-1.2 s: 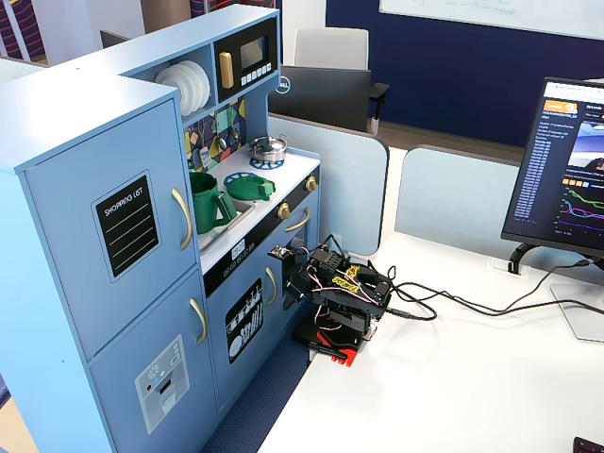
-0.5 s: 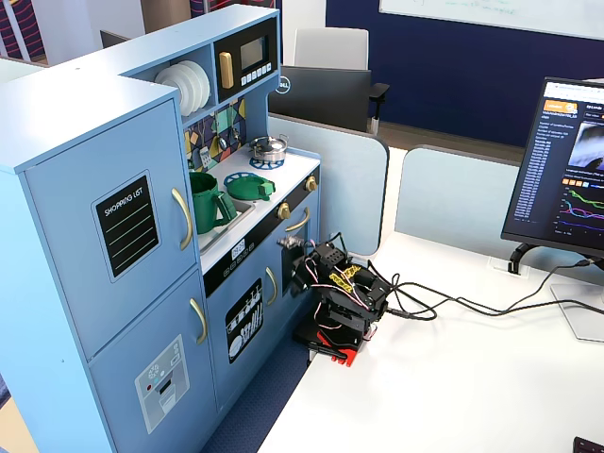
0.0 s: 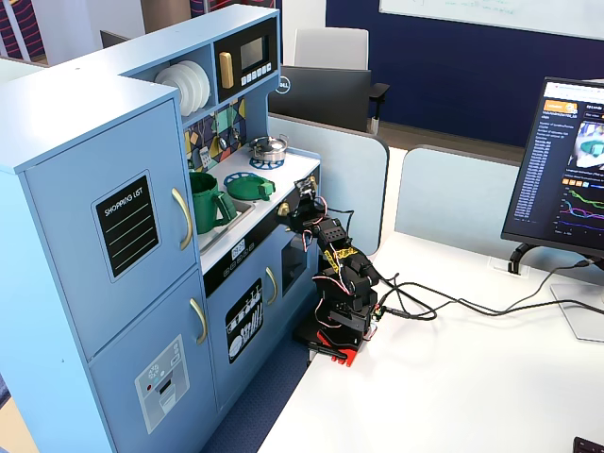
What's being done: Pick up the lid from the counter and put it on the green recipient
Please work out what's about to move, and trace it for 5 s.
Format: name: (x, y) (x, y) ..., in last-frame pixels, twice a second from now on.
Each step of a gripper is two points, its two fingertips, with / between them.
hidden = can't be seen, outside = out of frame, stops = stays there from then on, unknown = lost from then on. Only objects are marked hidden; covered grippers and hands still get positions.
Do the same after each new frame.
green lid: (250, 188) (250, 188) (250, 188) (249, 186) (240, 172) (220, 160) (202, 162) (196, 173) (198, 182) stops
black robot gripper: (278, 225)/(280, 217) (269, 213)/(269, 206) (260, 202)/(257, 195) (254, 191)/(249, 184) (249, 176)/(247, 169) (231, 163)/(230, 155) (215, 164)/(213, 156) (209, 174)/(206, 165) (206, 177)/(210, 168) (208, 176)/(224, 164) (229, 199)/(244, 185)

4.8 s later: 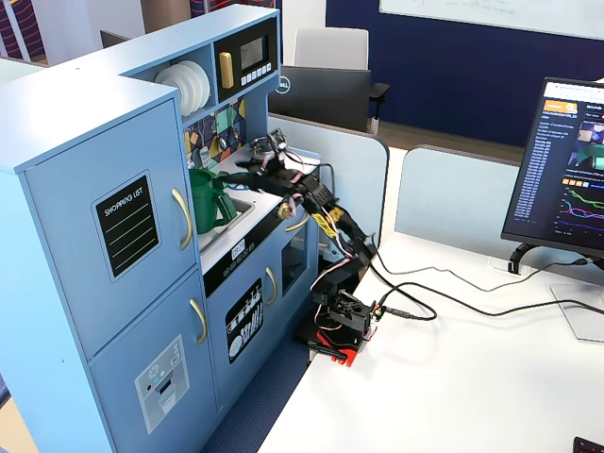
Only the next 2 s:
black robot gripper: (219, 179)/(236, 164) (245, 228)/(255, 217) (270, 277)/(274, 270) (286, 306)/(286, 302) (286, 306)/(286, 302)

